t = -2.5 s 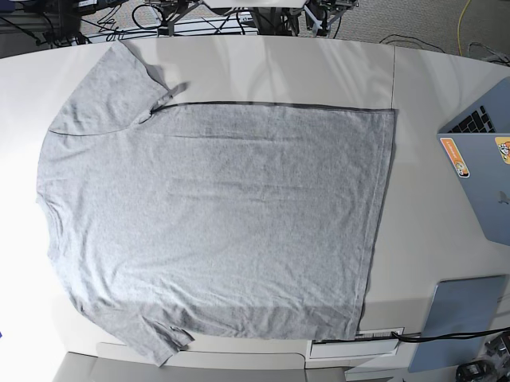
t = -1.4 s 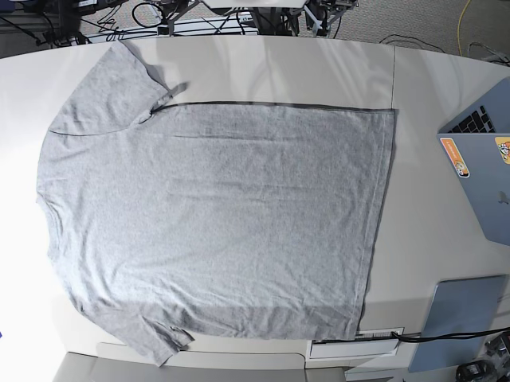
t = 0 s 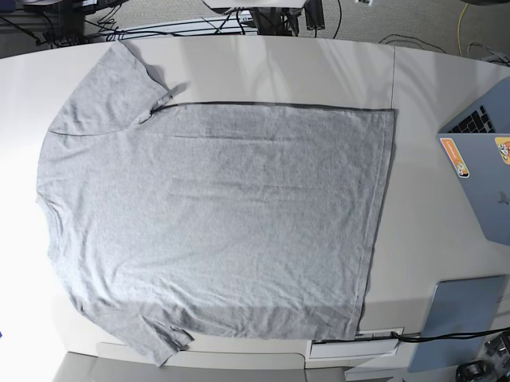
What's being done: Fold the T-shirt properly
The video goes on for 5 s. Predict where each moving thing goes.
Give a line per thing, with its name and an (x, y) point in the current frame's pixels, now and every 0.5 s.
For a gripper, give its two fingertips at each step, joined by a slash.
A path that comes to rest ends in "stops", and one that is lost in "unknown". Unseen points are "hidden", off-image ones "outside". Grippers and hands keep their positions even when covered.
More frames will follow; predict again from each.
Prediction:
robot's left gripper: outside (408, 17)/(387, 7) (412, 74)/(402, 53) (400, 103)/(391, 77) (371, 105)/(364, 80) (382, 128)/(374, 104) (384, 142)/(377, 122) (383, 136)/(378, 115) (384, 157)/(376, 136) (371, 137)/(370, 135) (377, 120)/(377, 119)
robot's right gripper: outside outside (60, 54)/(60, 54) (61, 51)/(47, 69) (65, 45)/(53, 64) (65, 45)/(52, 64) (65, 45)/(52, 64) (68, 40)/(56, 60) (68, 41)/(56, 60) (68, 40)/(56, 60) (58, 26)/(55, 45)

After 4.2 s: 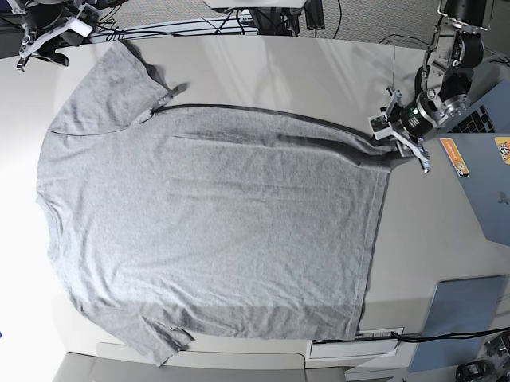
grey T-shirt: (210, 213) (210, 212) (210, 212) (210, 212) (210, 212) (210, 213) (212, 199) (216, 175) (218, 168) (218, 184) (216, 189)
robot's left gripper: (377, 150)/(371, 135) (373, 129)/(373, 128) (378, 121)/(378, 120) (377, 121)/(377, 120) (377, 121)/(377, 120) (377, 121)/(377, 119) (385, 101)/(384, 100) (415, 60)/(414, 59) (430, 81)/(429, 80) (417, 124)/(416, 123) (412, 166)/(411, 165)
robot's right gripper: (68, 41)/(56, 60) (68, 40)/(57, 60) (61, 43)/(58, 61) (68, 57)/(65, 74) (90, 81)/(88, 97) (99, 91)/(98, 96) (85, 75)/(84, 77) (71, 37)/(71, 39) (63, 68)/(62, 69) (68, 124)/(67, 125) (66, 144)/(65, 145)

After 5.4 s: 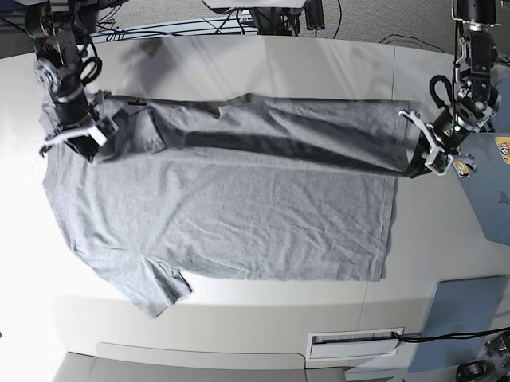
grey T-shirt: (216, 193) (216, 195) (216, 196) (216, 196) (216, 196) (213, 189) (210, 177) (212, 158) (229, 143) (234, 142) (234, 142)
robot's left gripper: (413, 179)/(412, 179) (408, 177)/(407, 176) (415, 188)/(404, 180) (400, 173)/(399, 173) (387, 157)/(386, 157) (384, 142)/(383, 142) (387, 112)/(387, 112) (389, 79)/(388, 78) (418, 62)/(418, 62) (420, 74)/(419, 74) (446, 134)/(426, 128)
robot's right gripper: (89, 157)/(88, 158) (82, 179)/(81, 180) (86, 173)/(77, 182) (93, 167)/(89, 169) (78, 135)/(78, 135) (84, 119)/(83, 119) (60, 84)/(60, 84) (61, 51)/(60, 52) (71, 41)/(71, 41) (72, 77)/(71, 78) (64, 98)/(47, 105)

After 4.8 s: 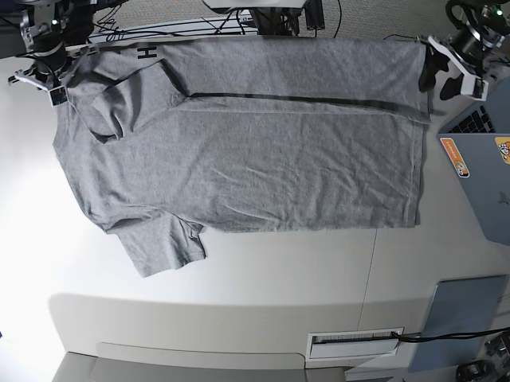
robot's left gripper: (444, 102)/(425, 95) (426, 187)/(407, 184) (429, 225)/(413, 228) (415, 223)/(399, 223) (398, 218)/(394, 218) (396, 226)/(394, 226) (385, 223)/(384, 223) (386, 218)/(384, 218) (385, 218)/(384, 218) (393, 221)/(392, 220) (397, 228)/(396, 228)
robot's right gripper: (63, 88)/(59, 89) (57, 123)/(40, 127) (59, 134)/(41, 137) (59, 132)/(42, 135) (60, 136)/(42, 139) (67, 178)/(50, 180) (106, 231)/(90, 232) (135, 234)/(119, 235) (123, 228)/(122, 228) (113, 231)/(112, 232) (102, 249)/(100, 250)

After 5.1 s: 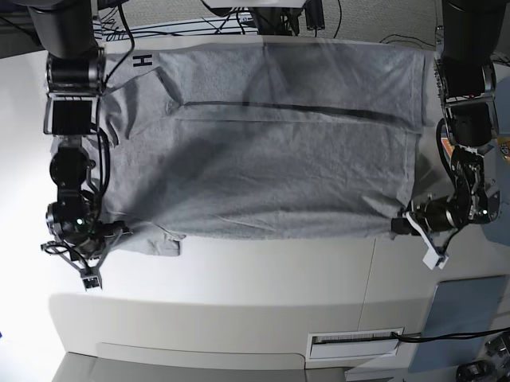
grey T-shirt: (235, 145) (236, 125) (236, 109) (235, 103) (234, 101) (233, 100) (233, 100) (237, 101) (252, 103) (248, 103) (221, 103)
blue-grey laptop with stickers: (486, 159) (487, 158) (488, 157) (491, 154) (492, 154) stops
robot's left gripper: (396, 232)/(394, 232) (402, 197)/(401, 197) (415, 152)/(413, 152) (412, 133)/(410, 133) (411, 130)/(410, 129) (418, 130)/(404, 126) (422, 130)/(406, 128) (400, 126)/(396, 126) (430, 126)/(427, 126) (385, 131)/(381, 130) (303, 108)/(300, 107)
robot's right gripper: (97, 245)/(95, 245) (78, 202)/(76, 202) (75, 141)/(73, 142) (78, 100)/(77, 100) (78, 90)/(76, 91) (79, 87)/(70, 89) (79, 86)/(70, 89) (79, 86)/(70, 89) (75, 108)/(65, 109) stops

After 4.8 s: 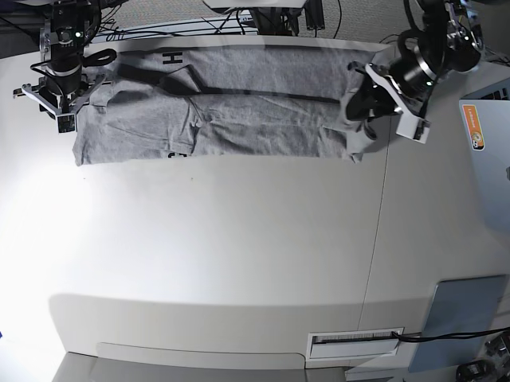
grey T-shirt: (229, 103) (211, 103) (203, 103) stops
robot's left gripper: (354, 120)/(350, 119) (270, 116)/(266, 115) (225, 137)/(221, 136) (212, 151)/(190, 135) (295, 130)/(274, 114) (287, 97)/(276, 88) (220, 79)/(214, 69) (251, 136)/(240, 123) (297, 156)/(284, 145) stops
robot's right gripper: (73, 111)/(63, 112) (73, 111)/(63, 112) (73, 111)/(63, 112) (73, 109)/(63, 110) (72, 109)/(63, 110) (72, 108)/(63, 109) (72, 106)/(63, 107) (63, 108)/(53, 110) (69, 117)/(45, 115) (90, 108)/(72, 105) (107, 111)/(92, 108)

